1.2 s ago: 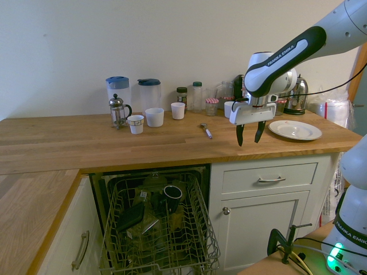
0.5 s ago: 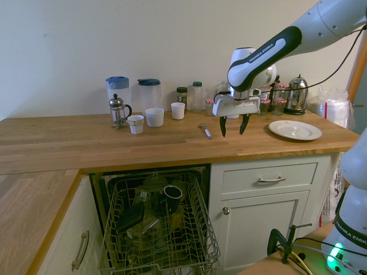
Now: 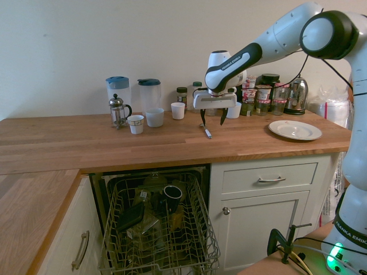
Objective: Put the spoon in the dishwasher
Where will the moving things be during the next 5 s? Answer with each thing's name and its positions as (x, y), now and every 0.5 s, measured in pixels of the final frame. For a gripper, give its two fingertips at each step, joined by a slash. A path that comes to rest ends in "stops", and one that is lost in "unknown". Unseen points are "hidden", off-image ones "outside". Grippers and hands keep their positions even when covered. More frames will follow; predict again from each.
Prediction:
metal spoon with white handle: (206, 131) (206, 131) (206, 131) (206, 131) (206, 131) (206, 130) (205, 122) (196, 128) (197, 161) (196, 184) (193, 201)
robot gripper with black fingers: (205, 126)/(221, 125) (200, 127)/(217, 127) (197, 129)/(213, 128) (198, 130)/(211, 130) (201, 130)/(208, 130) (203, 129)/(206, 129) (203, 122)/(205, 122) (194, 127)/(197, 127) (194, 158)/(197, 158) (192, 180)/(197, 180) (190, 197)/(194, 196)

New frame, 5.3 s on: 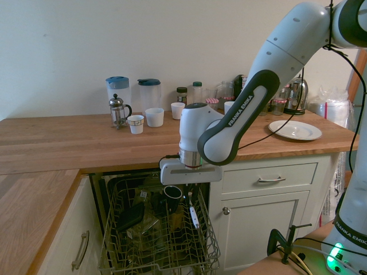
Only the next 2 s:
metal spoon with white handle: (191, 210) (194, 229) (193, 235) (193, 238) (197, 245)
robot gripper with black fingers: (188, 206)/(193, 205) (191, 224)/(195, 224) (190, 231)/(194, 230) (187, 231)/(194, 230) (182, 227)/(195, 225)

